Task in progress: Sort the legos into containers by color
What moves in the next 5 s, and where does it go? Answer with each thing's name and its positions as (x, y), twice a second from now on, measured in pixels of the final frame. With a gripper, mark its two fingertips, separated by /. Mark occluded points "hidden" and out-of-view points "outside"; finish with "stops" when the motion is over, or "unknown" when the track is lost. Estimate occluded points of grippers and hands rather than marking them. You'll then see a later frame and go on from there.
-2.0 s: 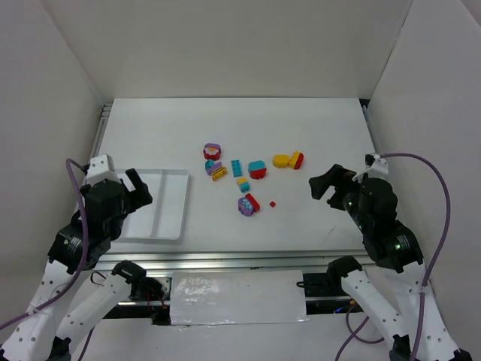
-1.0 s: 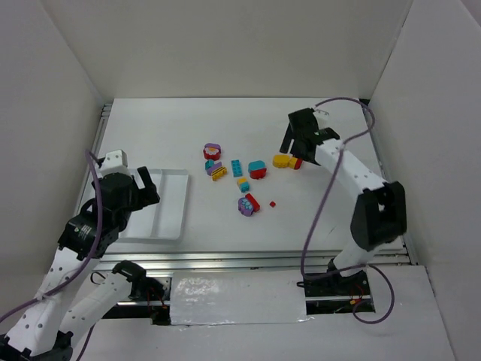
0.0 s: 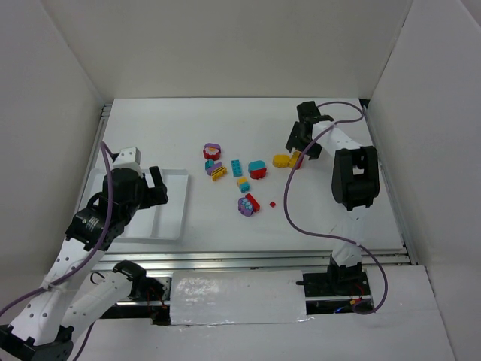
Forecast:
yellow rectangular brick: (294, 159) (294, 160) (298, 163) (276, 165) (247, 172) (230, 178) (227, 175) (231, 179) (238, 204) (236, 208) (234, 214)
red curved brick: (298, 161) (299, 161) (303, 164) (282, 166) hidden hidden hidden (240, 180) (248, 207) (244, 210) (243, 215)
robot's left gripper: (137, 191)/(165, 187) (139, 190)/(166, 187) (138, 190)/(165, 187) (188, 185)/(205, 190) (234, 192)/(247, 203) (233, 186)/(244, 194) (231, 186)/(238, 191) (233, 187)/(239, 194) (242, 210)/(243, 220) (240, 213)/(240, 224) (235, 205)/(238, 230)
robot's right gripper: (292, 152)/(310, 159) (291, 155)/(306, 160) (295, 160)/(306, 163) (283, 151)/(295, 155) (243, 167)/(257, 168) (228, 175)/(242, 175) (225, 175)/(240, 175) (231, 184)/(253, 178) (242, 207)/(249, 184) (240, 210)/(241, 201) (238, 214)/(239, 205)

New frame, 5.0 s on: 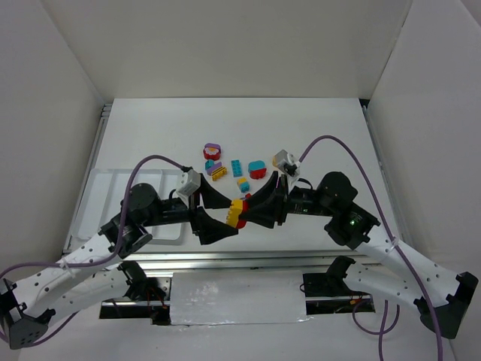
yellow rectangular brick: (234, 214) (232, 215) (221, 200) (196, 177) (182, 185) (175, 190) hidden hidden hidden hidden (175, 190)
red curved brick: (243, 214) (240, 217) (245, 210) (252, 198) (253, 195) (254, 190) (253, 192) (251, 201) (250, 205) (236, 174) hidden
robot's left gripper: (236, 205)/(238, 230) (237, 213)/(238, 223) (229, 205)/(232, 215) (167, 165)/(177, 161) (162, 185)/(171, 181) (157, 182)/(179, 171) (217, 184)/(226, 197) (249, 204)/(248, 225) (254, 212)/(253, 220) (229, 172)/(236, 176) (138, 189)/(147, 183)
robot's right gripper: (238, 214)/(239, 204) (235, 218)/(236, 209) (246, 212)/(245, 203) (249, 191)/(253, 186) (250, 190)/(256, 185) (249, 190)/(254, 186) (247, 184)/(251, 182) (249, 199)/(250, 193) (247, 206)/(247, 199) (247, 192)/(257, 180) (257, 179)/(274, 176)

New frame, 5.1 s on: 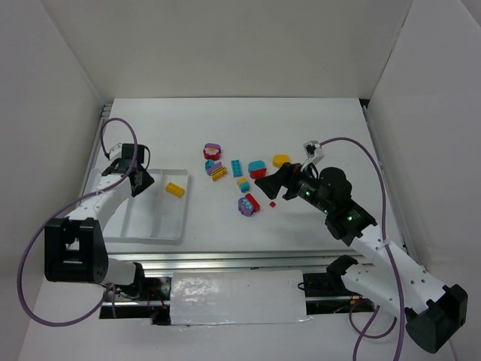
teal oval brick: (256, 165) (256, 165) (256, 165) hidden (256, 165) (256, 165) hidden (247, 163) (232, 182) (224, 190) (220, 188)
red rectangular brick: (258, 174) (258, 174) (258, 174) (258, 174) (258, 174) (258, 174) (257, 172) (254, 166) hidden hidden (233, 203)
robot's left gripper: (138, 189)/(146, 183) (133, 194)/(152, 180) (175, 174)/(198, 170) (178, 191)/(200, 192) (181, 194)/(202, 197) (186, 198)/(207, 201) (188, 198)/(208, 201) (199, 186)/(217, 188) (215, 180)/(227, 181) (220, 187)/(229, 187) (222, 187)/(227, 187)
robot's right gripper: (256, 179)/(273, 176) (253, 182)/(271, 181) (256, 192)/(277, 192) (247, 187)/(269, 186) (252, 172)/(273, 172) (250, 176)/(270, 174) (251, 173)/(266, 171) (243, 167)/(260, 163) (225, 199)/(239, 187) (219, 201)/(234, 188) (213, 204)/(232, 185)

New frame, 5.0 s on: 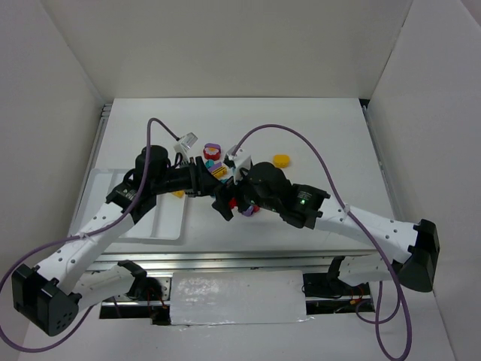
teal oval brick: (221, 188) (211, 181) (141, 181) (122, 187) (122, 188) (122, 190) hidden (121, 190) stops
red rectangular brick: (233, 202) (234, 234) (208, 246) (204, 247) (204, 247) (204, 247) (204, 247) (204, 247) (204, 242) (202, 230) (192, 219)
robot's left gripper: (222, 188)/(227, 188) (207, 179)/(215, 178) (136, 178)/(145, 172) (120, 188)/(127, 180) (116, 191)/(122, 182) (107, 193)/(119, 172) (180, 184)/(204, 178) (203, 242)/(228, 230) (190, 248)/(211, 233) (201, 245)/(208, 241) (165, 197)/(171, 189)
robot's right gripper: (213, 204)/(232, 185) (232, 188)/(254, 176) (243, 193)/(266, 185) (241, 201)/(262, 193) (238, 207)/(258, 197) (237, 209)/(257, 199) (246, 205)/(269, 198) (257, 202)/(280, 197) stops

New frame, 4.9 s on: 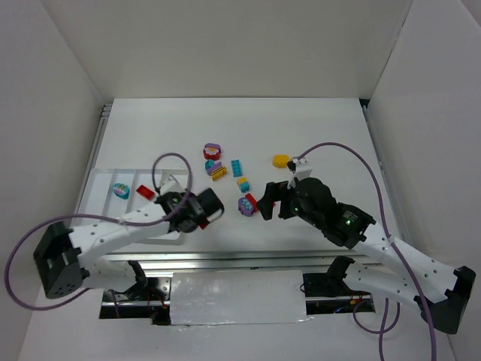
red rectangular brick: (201, 221) (165, 214) (139, 207) (138, 202) stops
tiny red brick: (272, 204) hidden hidden (272, 204) (272, 204) (272, 204) hidden (269, 206) hidden (151, 203) (148, 209)
robot's left gripper: (192, 218)/(200, 211) (131, 207)/(137, 198) (125, 217)/(136, 198) (127, 207)/(142, 187) (139, 194)/(162, 184) (135, 195)/(159, 186) (132, 195)/(156, 185) (131, 194)/(155, 185) (104, 199)/(128, 183) (95, 204)/(118, 185) (94, 205)/(117, 186)
robot's right gripper: (257, 203)/(281, 198) (252, 206)/(276, 200) (250, 204)/(273, 199) (262, 198)/(284, 200) (271, 196)/(283, 200) (270, 199)/(282, 204) (272, 202)/(277, 204) (272, 202)/(275, 204) (228, 187)/(232, 188) (159, 197)/(162, 196) (140, 204)/(145, 203)

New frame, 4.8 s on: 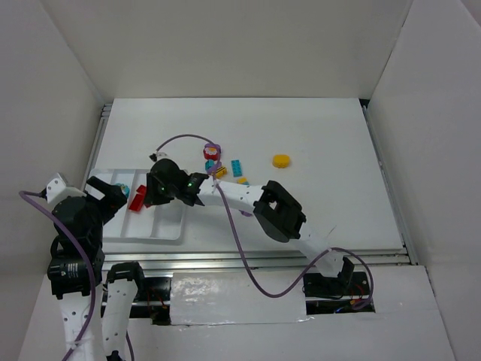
tiny red brick: (147, 205) (150, 215) (151, 216) (151, 216) (151, 216) hidden hidden hidden hidden hidden hidden
purple rounded flower brick: (246, 207) hidden (246, 207) hidden hidden hidden (223, 211) (225, 211) (228, 211) (230, 219) (228, 226)
flat red brick: hidden hidden (253, 202) hidden hidden hidden (230, 203) (233, 202) (235, 203) (238, 213) (238, 220)
robot's left gripper: (94, 205)/(117, 186) (94, 205)/(117, 186) (103, 200)/(126, 184) (117, 196)/(140, 183) (120, 194)/(143, 183) (149, 191)/(168, 183) (209, 206)/(224, 204) (218, 209)/(229, 206) (228, 209)/(234, 209) (228, 216)/(230, 222) (229, 223)/(229, 231)
robot's right gripper: (144, 202)/(148, 202) (132, 203)/(146, 199) (188, 196)/(212, 189) (240, 202)/(263, 194) (242, 212)/(257, 205) (227, 215)/(242, 204) (221, 219)/(235, 207) (222, 218)/(237, 206) (220, 217)/(240, 202) (242, 224)/(250, 202) (235, 227)/(235, 222)

